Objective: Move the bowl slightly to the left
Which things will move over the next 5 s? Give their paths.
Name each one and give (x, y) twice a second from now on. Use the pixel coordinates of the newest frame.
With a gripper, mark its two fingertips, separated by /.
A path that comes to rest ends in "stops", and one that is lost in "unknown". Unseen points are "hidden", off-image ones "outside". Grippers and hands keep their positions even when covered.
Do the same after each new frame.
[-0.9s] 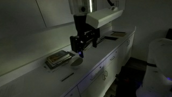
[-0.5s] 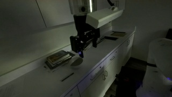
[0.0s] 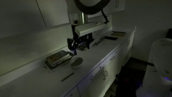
white bowl: (76, 63) (76, 63) (76, 63) (76, 63) (76, 63) (78, 63) (72, 63) (68, 65) (64, 68) (63, 68) (63, 68)
gripper: (87, 48)/(76, 54) (82, 58)/(73, 63) (75, 61)/(68, 66) (76, 62)/(70, 67) (75, 65)/(71, 69) (73, 67)/(73, 67) (67, 67)/(66, 67) (59, 68)/(59, 68) (57, 72)/(57, 72) (56, 71)/(54, 73) (50, 66)/(42, 72)

